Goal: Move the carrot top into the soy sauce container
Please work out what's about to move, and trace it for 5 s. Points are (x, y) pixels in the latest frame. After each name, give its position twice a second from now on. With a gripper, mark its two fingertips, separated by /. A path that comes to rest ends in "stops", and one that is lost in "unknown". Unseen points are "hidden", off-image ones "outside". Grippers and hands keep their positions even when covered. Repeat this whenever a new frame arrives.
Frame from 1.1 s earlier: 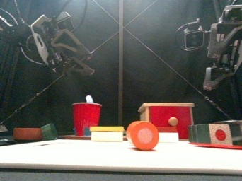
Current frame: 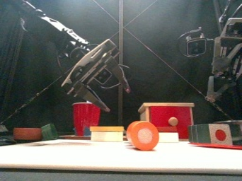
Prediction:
orange carrot top with green leaf: hidden hidden hidden hidden (133, 130) (126, 89) (95, 90) (65, 91) (41, 90) (42, 82) (46, 99)
left gripper: (109, 111)/(129, 91) (115, 124)/(136, 109) (121, 138)/(144, 127) (126, 140)/(146, 132) (132, 134)/(138, 132) (130, 91)/(137, 90) (101, 91)/(105, 91) (71, 91)/(74, 92) (48, 90)/(50, 90) (50, 80)/(51, 79) (53, 98)/(54, 98)
right gripper: (210, 100)/(217, 73) (214, 106)/(224, 83) (219, 113)/(231, 92) (223, 116)/(236, 97) (226, 118)/(239, 99) (226, 120)/(240, 101) (221, 114)/(232, 92) (216, 107)/(224, 84) (212, 102)/(218, 77) (211, 102)/(216, 77) (209, 101)/(213, 76)

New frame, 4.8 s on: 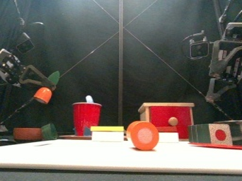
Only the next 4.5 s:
orange carrot top with green leaf: (46, 90) (45, 113) (44, 114) (45, 114) (45, 118) (45, 119) (43, 118) (42, 117) stops
round brown soy sauce container: (28, 135) (29, 133) (33, 134) stops
left gripper: (53, 88)/(54, 88) (52, 112)/(54, 111) (52, 114)/(54, 113) (53, 114)/(55, 113) (53, 118)/(55, 118) (53, 117)/(57, 117) (51, 103)/(55, 104) (50, 89)/(53, 89) (68, 66)/(70, 64) (88, 58)/(88, 52)
right gripper: (209, 101)/(214, 75) (209, 102)/(213, 76) (207, 102)/(210, 77) (206, 101)/(208, 76) (206, 100)/(208, 75) (206, 100)/(207, 76) (205, 101)/(206, 76) (204, 102)/(205, 77) (196, 99)/(198, 76) (182, 89)/(187, 68)

